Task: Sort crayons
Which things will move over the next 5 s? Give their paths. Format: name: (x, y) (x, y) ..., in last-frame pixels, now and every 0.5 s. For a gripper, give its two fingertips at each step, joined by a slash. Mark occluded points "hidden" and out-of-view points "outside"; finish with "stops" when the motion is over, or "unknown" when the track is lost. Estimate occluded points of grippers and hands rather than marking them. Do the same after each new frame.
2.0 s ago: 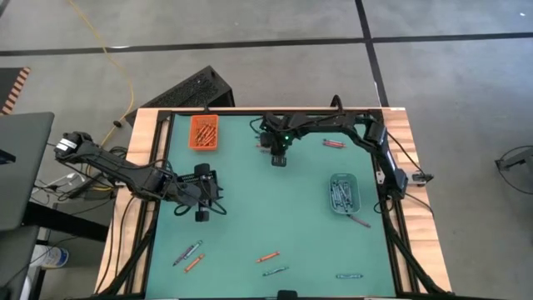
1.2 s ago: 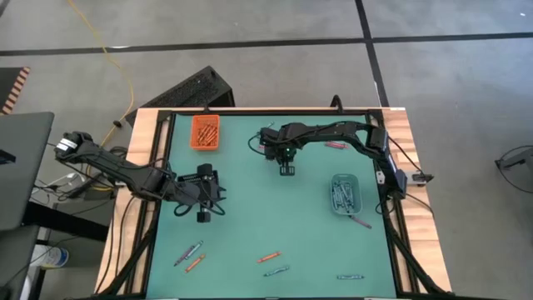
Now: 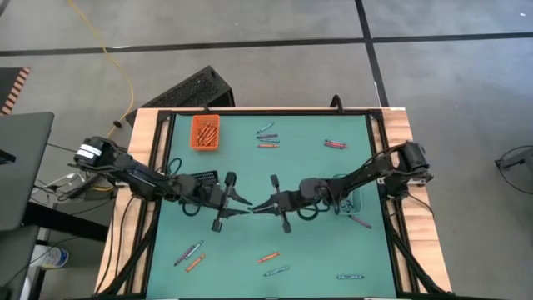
purple crayon: (252, 209) (250, 208) (247, 208) hidden (205, 191) (203, 191) hidden hidden (199, 192) stops
robot's left gripper: (252, 205)/(250, 211) (251, 207)/(250, 213) (251, 210)/(250, 211) (216, 183)/(216, 184) (199, 188)/(200, 190) (196, 188)/(197, 194) (194, 205)/(194, 211) (223, 218)/(222, 225) (231, 223)/(229, 230) stops
robot's right gripper: (254, 211)/(254, 211) (250, 208)/(250, 208) (250, 210)/(249, 206) (258, 202)/(257, 192) (252, 206)/(251, 196) (253, 208)/(252, 199) (253, 208)/(252, 199) (266, 224)/(264, 215) (279, 251)/(276, 242) (277, 259)/(273, 250) (280, 254)/(278, 249)

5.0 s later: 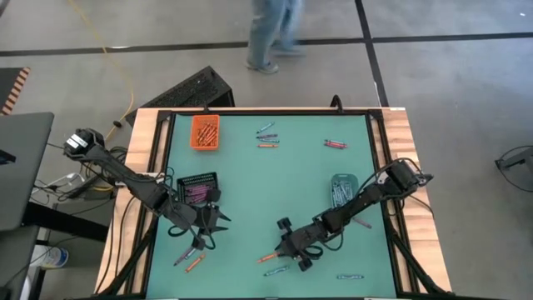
orange crayon: (268, 257) (266, 253) (250, 247) (247, 237) (244, 230) (242, 223) (231, 190) (217, 154) (207, 131) stops
robot's left gripper: (231, 221)/(229, 228) (232, 216)/(231, 223) (248, 219)/(247, 225) (246, 231)/(245, 238) (247, 226)/(246, 234) (248, 217)/(247, 223) (243, 198)/(243, 199) (213, 134)/(213, 135) (205, 129)/(205, 129) (201, 125)/(205, 129) (207, 138)/(211, 143)
robot's right gripper: (280, 254)/(278, 249) (277, 248)/(277, 247) (259, 243)/(258, 243) (256, 234)/(256, 234) (253, 226)/(253, 226) (252, 220)/(251, 219) (251, 210)/(251, 202) (255, 202)/(255, 192) (255, 203)/(255, 192) (255, 203)/(255, 193) (265, 201)/(265, 191)

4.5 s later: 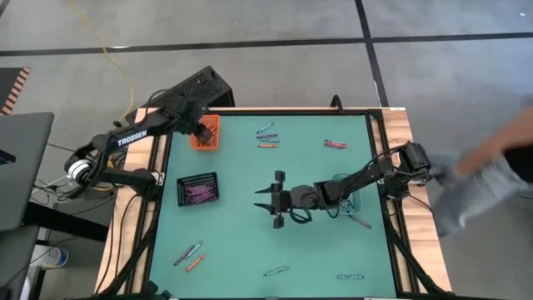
blue crayon: (334, 141) hidden hidden hidden hidden (329, 137) (317, 146) (328, 184) (339, 193) stops
robot's left gripper: (201, 125)/(205, 129) (207, 138)/(211, 143) (222, 182)/(222, 189) stops
robot's right gripper: (255, 203)/(255, 193) (265, 201)/(265, 191) (309, 158)/(312, 150) (332, 141)/(335, 135) (334, 143)/(337, 137) (328, 134)/(328, 133) (314, 144)/(314, 144) (327, 189)/(327, 189) (345, 191)/(346, 191) (349, 192)/(355, 189) (351, 222)/(355, 216)

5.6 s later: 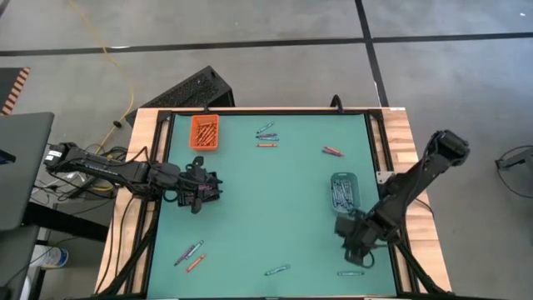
blue crayon: (351, 273) (351, 273) hidden hidden hidden hidden (343, 193) hidden hidden hidden hidden
robot's left gripper: (223, 183)/(223, 191) (223, 183)/(223, 191) (223, 184)/(222, 192) (223, 184)/(222, 192) (222, 184)/(222, 192) (222, 183)/(222, 191) (223, 181)/(223, 189) (211, 202)/(211, 208) (200, 242)/(201, 247) stops
robot's right gripper: (343, 247)/(345, 238) (350, 277)/(348, 268) (350, 272)/(348, 265) (343, 257)/(343, 256) (340, 196)/(340, 196) (346, 189)/(349, 188) (345, 188)/(349, 185) (313, 180)/(316, 177) (304, 197)/(306, 192) stops

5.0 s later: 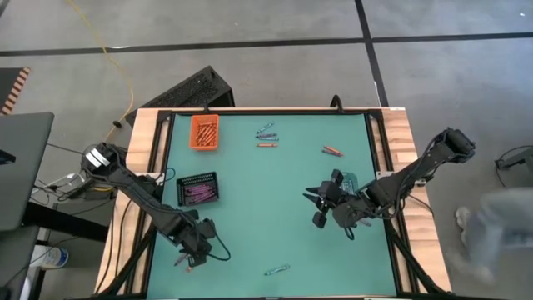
blue crayon: hidden hidden hidden hidden (238, 203) (242, 203) (245, 203) (245, 202) (244, 198) (246, 198) (259, 195)
purple crayon: (183, 255) (183, 255) (187, 249) (191, 242) (195, 236) (200, 237) stops
robot's left gripper: (202, 241)/(203, 246) (199, 236)/(199, 240) (209, 238)/(209, 239) (250, 222)/(250, 223) (240, 200)/(239, 201) (238, 200)/(238, 201) (246, 203)/(245, 204) (245, 201)/(245, 202) (245, 196)/(245, 197) (247, 197)/(247, 198) (249, 196)/(249, 201)
robot's right gripper: (304, 194)/(306, 190) (304, 194)/(306, 190) (304, 194)/(306, 190) (287, 197)/(289, 193) (262, 216)/(262, 211) (248, 202)/(249, 197) (249, 212)/(249, 202) (245, 212)/(245, 196) (243, 205)/(244, 189) (242, 202)/(242, 192) (246, 199)/(246, 199)

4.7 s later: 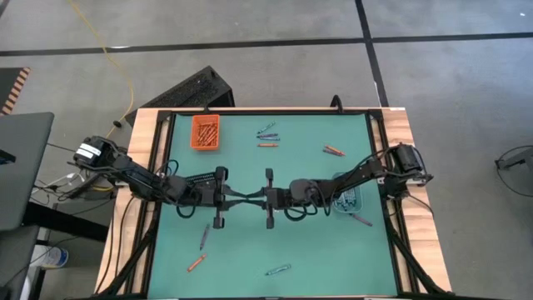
blue crayon: (247, 198) (267, 192) hidden hidden hidden hidden (344, 193) stops
purple crayon: (360, 220) (360, 220) (360, 220) (360, 220) (360, 220) (360, 220) (360, 220) (360, 220) (360, 220) (355, 221) (333, 224)
robot's left gripper: (248, 198)/(248, 199) (247, 188)/(248, 196) (241, 189)/(242, 198) stops
robot's right gripper: (242, 199)/(242, 197) (258, 193)/(258, 193) (334, 190)/(334, 190) (346, 186)/(349, 184) (344, 187)/(350, 182) (353, 224)/(356, 218) (366, 228)/(369, 221) (367, 224)/(369, 218) (365, 225)/(368, 219) (365, 225)/(365, 224) (351, 234)/(351, 234)

